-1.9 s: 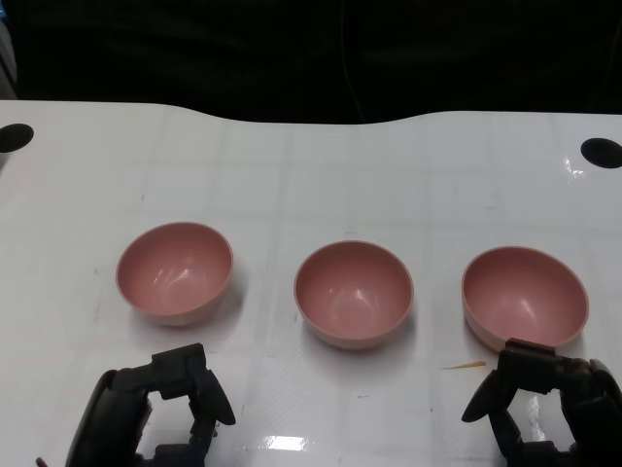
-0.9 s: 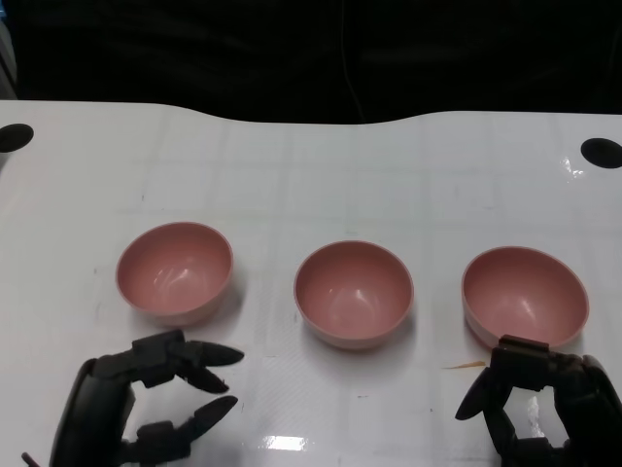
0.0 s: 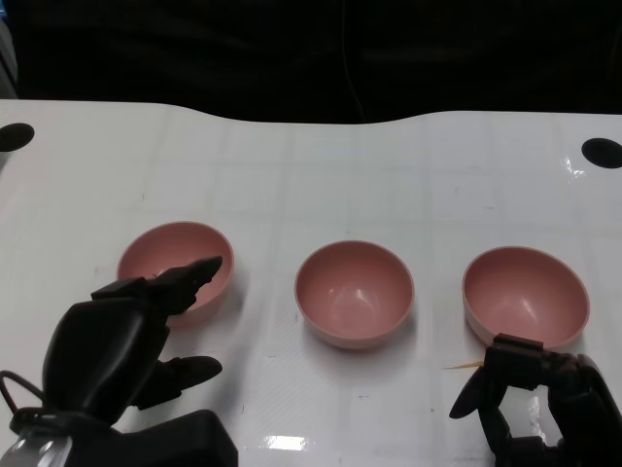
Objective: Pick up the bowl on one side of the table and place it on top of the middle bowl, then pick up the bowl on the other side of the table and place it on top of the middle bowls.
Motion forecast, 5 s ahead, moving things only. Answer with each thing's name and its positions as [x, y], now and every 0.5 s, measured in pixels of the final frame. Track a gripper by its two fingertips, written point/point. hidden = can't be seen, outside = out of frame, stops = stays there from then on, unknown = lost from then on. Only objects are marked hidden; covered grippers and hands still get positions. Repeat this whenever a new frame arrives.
pink bowl: [175, 273] [173, 273] [186, 263] [220, 238] [255, 212] [289, 223] [324, 257] [352, 284] stops
left gripper: [222, 367]/[222, 259] [221, 347]/[219, 266] [231, 326]/[229, 265] [257, 301]/[256, 250] [283, 276]/[283, 235] [306, 286]/[317, 239] [327, 319]/[355, 254] [339, 347]/[378, 266] [317, 354]/[343, 268] [268, 363]/[296, 305] [213, 376]/[249, 376]
right gripper: [481, 400]/[451, 417] [478, 400]/[447, 419] [476, 401]/[445, 419] [475, 400]/[443, 419] [474, 400]/[442, 419] [473, 399]/[441, 419] [471, 399]/[440, 417] [471, 398]/[440, 417] [472, 399]/[441, 418] [474, 398]/[443, 416] [477, 383]/[448, 377]

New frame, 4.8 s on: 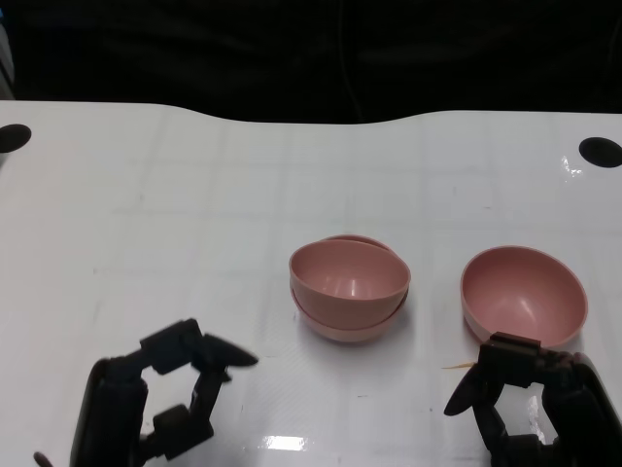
pink bowl: [525, 301] [525, 301] [525, 301] [525, 302] [522, 290] [500, 255] [443, 228] [370, 213] [353, 213] [364, 199] [370, 213]
left gripper: [216, 370]/[258, 361] [208, 384]/[236, 398] [206, 386]/[231, 404] [206, 385]/[230, 403] [207, 385]/[231, 402] [208, 386]/[232, 403] [210, 388]/[233, 405] [214, 391]/[235, 408] [217, 394]/[239, 412] stops
right gripper: [476, 396]/[445, 413] [478, 364]/[452, 323] [483, 362]/[461, 296] [490, 369]/[471, 286] [496, 354]/[485, 296] [478, 319]/[473, 289] [429, 295]/[426, 265] [370, 281]/[368, 242] [362, 275]/[348, 224] [359, 268]/[345, 205] [362, 282]/[342, 213]

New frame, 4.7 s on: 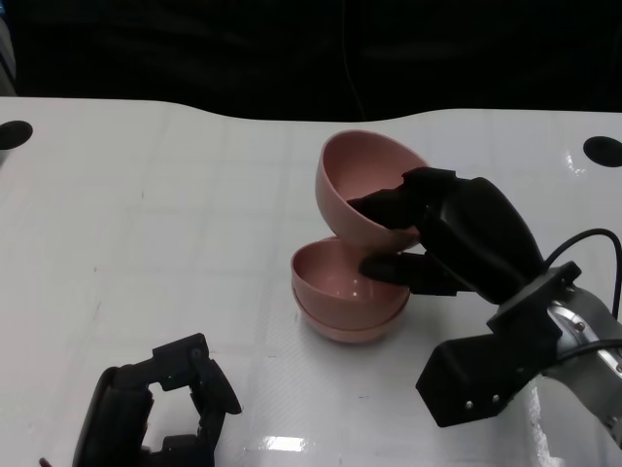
pink bowl: [352, 284] [352, 279] [353, 274] stops
pink bowl: [374, 192] [367, 227] [360, 263] [357, 277] stops
right gripper: [359, 268]/[347, 202] [365, 292]/[338, 219] [371, 316]/[329, 236] [378, 339]/[328, 253] [386, 360]/[331, 269] [393, 382]/[334, 285] [397, 380]/[347, 273] [398, 364]/[367, 242] [401, 370]/[374, 251] [470, 391]/[431, 372] [499, 402]/[465, 420]

